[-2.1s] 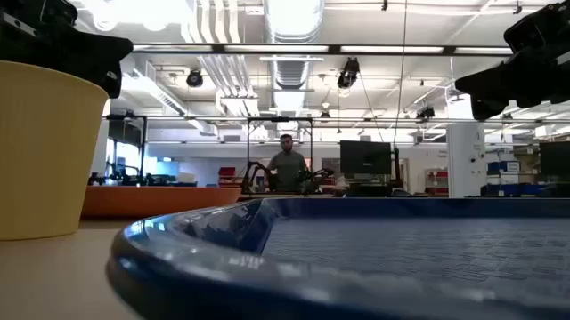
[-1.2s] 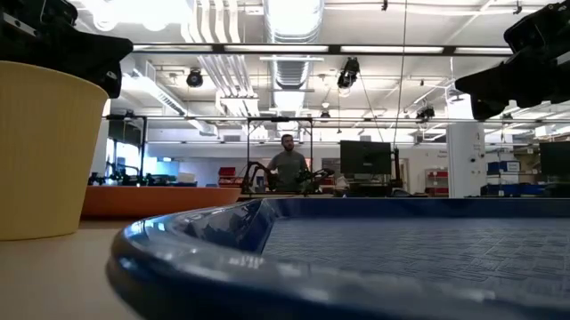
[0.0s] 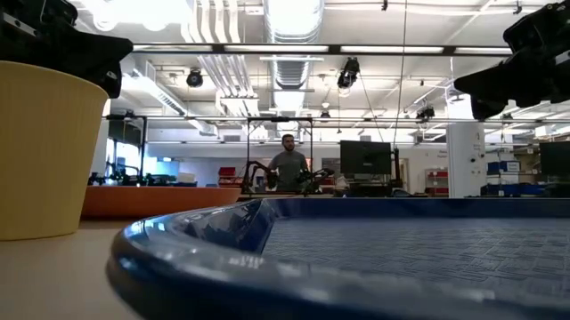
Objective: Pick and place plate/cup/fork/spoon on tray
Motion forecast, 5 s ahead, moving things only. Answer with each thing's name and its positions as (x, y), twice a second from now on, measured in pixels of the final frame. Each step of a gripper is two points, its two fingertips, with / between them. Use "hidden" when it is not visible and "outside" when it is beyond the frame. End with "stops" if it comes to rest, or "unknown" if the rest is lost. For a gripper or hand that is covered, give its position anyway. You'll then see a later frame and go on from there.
robot's left gripper: (130, 49)/(130, 49) (130, 49)/(130, 49) outside outside outside (165, 67)/(172, 61) (162, 117)/(168, 117) (174, 141)/(181, 140) (180, 136)/(186, 133) (190, 125)/(195, 123) (184, 98)/(188, 95)
robot's right gripper: (457, 95)/(456, 95) (441, 64)/(441, 65) (453, 11)/(452, 12) outside outside outside outside outside (393, 10)/(400, 16) (407, 78)/(423, 79) (383, 141)/(401, 143)

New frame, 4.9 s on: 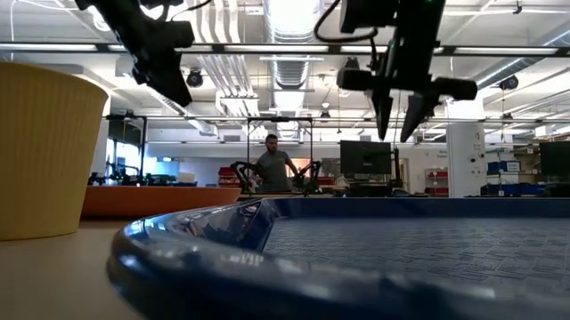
fork with wooden handle: hidden hidden hidden hidden hidden hidden hidden (383, 166) (430, 148) (512, 202) (515, 203)
robot's left gripper: (185, 102)/(188, 98) (180, 94)/(184, 90) (180, 97)/(183, 93) (180, 94)/(182, 89) stops
robot's right gripper: (382, 137)/(400, 138) (386, 160)/(403, 166) (400, 182)/(417, 187) (379, 193)/(394, 199) (379, 196)/(394, 202) (385, 200)/(398, 204) (397, 204)/(400, 205) (382, 156)/(385, 157) (421, 97)/(422, 97) (550, 72)/(551, 72) (478, 114)/(491, 114)

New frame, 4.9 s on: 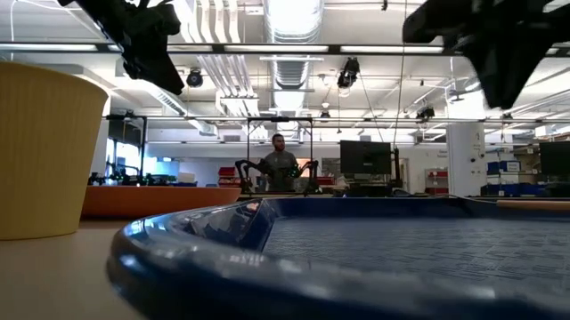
fork with wooden handle: (515, 203) (515, 203) (520, 204) (525, 205) (527, 187) hidden hidden hidden hidden hidden hidden
robot's right gripper: (491, 109)/(499, 108) (490, 148)/(519, 145) (514, 199)/(541, 195) (504, 216)/(528, 215) (503, 198)/(509, 198) outside outside outside outside outside outside

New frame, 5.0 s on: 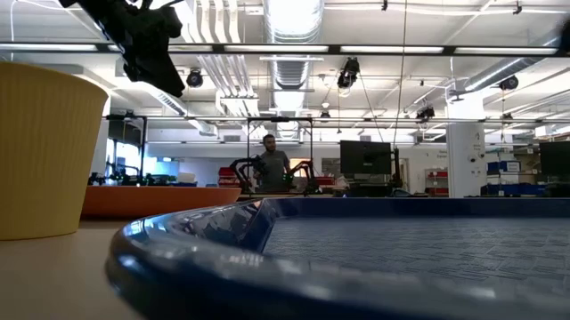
orange plate: (150, 202) (150, 202) (150, 202) (150, 202) (151, 201) (168, 195) (216, 152) (264, 33) (309, 21) (412, 68) (444, 179)
robot's left gripper: (180, 93)/(182, 87) (182, 120)/(185, 118) (184, 165)/(185, 165) (185, 172)/(185, 173) (172, 197)/(170, 198) (174, 201)/(174, 201) (216, 143)/(216, 142) (253, 74)/(253, 74) (320, 68)/(320, 68) (382, 123)/(382, 123) (411, 142)/(411, 142)
robot's right gripper: outside (431, 35)/(448, 50) outside outside outside outside outside outside outside stops

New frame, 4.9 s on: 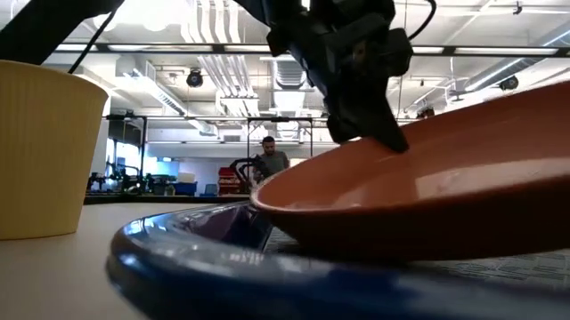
orange plate: (441, 180) (457, 177) (457, 189) (450, 206) (450, 206) (450, 206) (450, 206) (436, 204) (415, 199) (403, 196) (395, 195)
blue tray: (359, 256) (359, 256) (359, 256) (359, 256) (359, 256) (359, 256) (359, 256) (347, 258) (334, 259) (330, 259) (325, 256)
robot's left gripper: (403, 145)/(403, 145) (419, 162)/(419, 162) (431, 158)/(433, 150) (421, 90)/(426, 73) (301, 46)/(301, 32) (224, 64)/(225, 55) (195, 89)/(199, 79) (200, 75)/(204, 65) stops
robot's right gripper: outside outside outside outside outside (373, 41)/(380, 57) (342, 165)/(343, 166) (297, 201)/(298, 201) (259, 186)/(259, 187) (277, 153)/(277, 153) (278, 193)/(278, 194)

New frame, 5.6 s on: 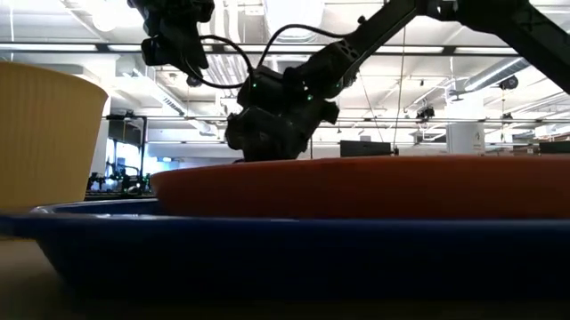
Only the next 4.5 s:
orange plate: (374, 192) (321, 192) (300, 192) stops
blue tray: (312, 249) (317, 234) (319, 228) stops
robot's left gripper: (201, 75)/(205, 66) (201, 75)/(205, 65) (192, 71)/(194, 58) (213, 61)/(213, 48) (176, 80)/(176, 75) (169, 65)/(170, 59) (171, 65)/(169, 61) (171, 65)/(168, 61) (172, 66)/(169, 62) (167, 81)/(163, 77)
robot's right gripper: (243, 208)/(243, 209) (233, 184)/(233, 185) (284, 114)/(284, 115) (332, 102)/(332, 102) (338, 147)/(342, 147) (325, 169)/(337, 170) (301, 196)/(316, 198) (312, 198)/(327, 199) (313, 179)/(328, 181) (320, 180)/(335, 181)

